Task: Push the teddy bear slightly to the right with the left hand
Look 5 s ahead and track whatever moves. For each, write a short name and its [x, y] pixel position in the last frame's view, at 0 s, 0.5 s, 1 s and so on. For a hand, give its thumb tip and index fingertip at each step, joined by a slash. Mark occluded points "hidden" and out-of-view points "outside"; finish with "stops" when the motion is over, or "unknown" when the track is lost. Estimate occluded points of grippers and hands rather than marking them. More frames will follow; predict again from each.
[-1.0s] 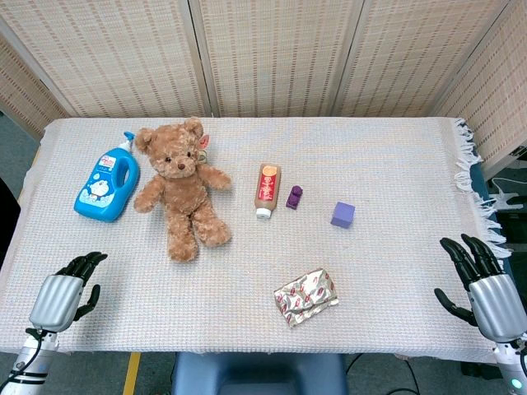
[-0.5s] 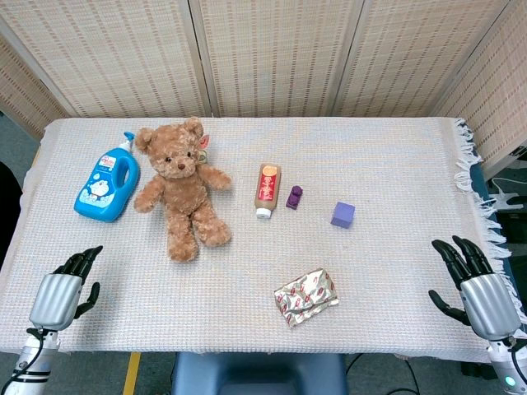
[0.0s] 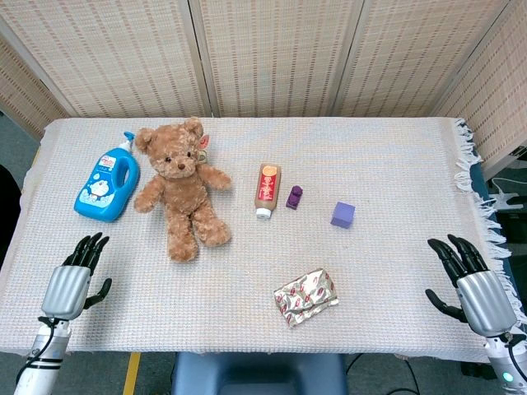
left robot hand: [110, 280]/[109, 237] [129, 239]/[118, 201] [139, 224]/[121, 188] [147, 217]/[126, 183] [149, 211]/[128, 180] [144, 209]/[132, 185] [150, 209]/[142, 190] [152, 210]/[145, 192] [153, 210]/[146, 192] stops

